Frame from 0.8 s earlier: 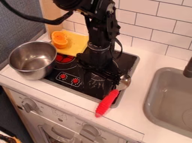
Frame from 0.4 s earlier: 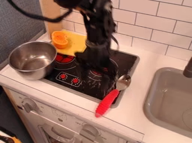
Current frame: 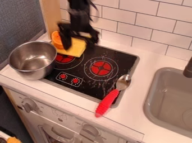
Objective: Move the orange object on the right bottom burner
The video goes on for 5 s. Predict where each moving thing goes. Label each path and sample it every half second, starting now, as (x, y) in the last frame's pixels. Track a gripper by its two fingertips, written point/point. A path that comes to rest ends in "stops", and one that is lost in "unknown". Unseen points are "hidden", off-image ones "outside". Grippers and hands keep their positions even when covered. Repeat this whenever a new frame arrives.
orange half: (60, 40) (60, 40) (60, 40) (60, 40) (60, 41) (69, 48) (84, 59) (94, 72) (89, 85) (90, 85) (91, 84)
yellow cloth: (72, 43) (72, 43) (72, 43) (72, 43) (71, 44) (70, 45) (69, 45) stops
black robot gripper: (67, 49)/(91, 50) (58, 46)/(80, 47) (49, 42)/(70, 44) (44, 40)/(63, 42) (50, 46)/(66, 47) (61, 54)/(77, 56) (76, 64)/(92, 67) (85, 77)/(102, 81) (78, 91)/(98, 97) (77, 87)/(100, 94) (80, 72)/(104, 77)

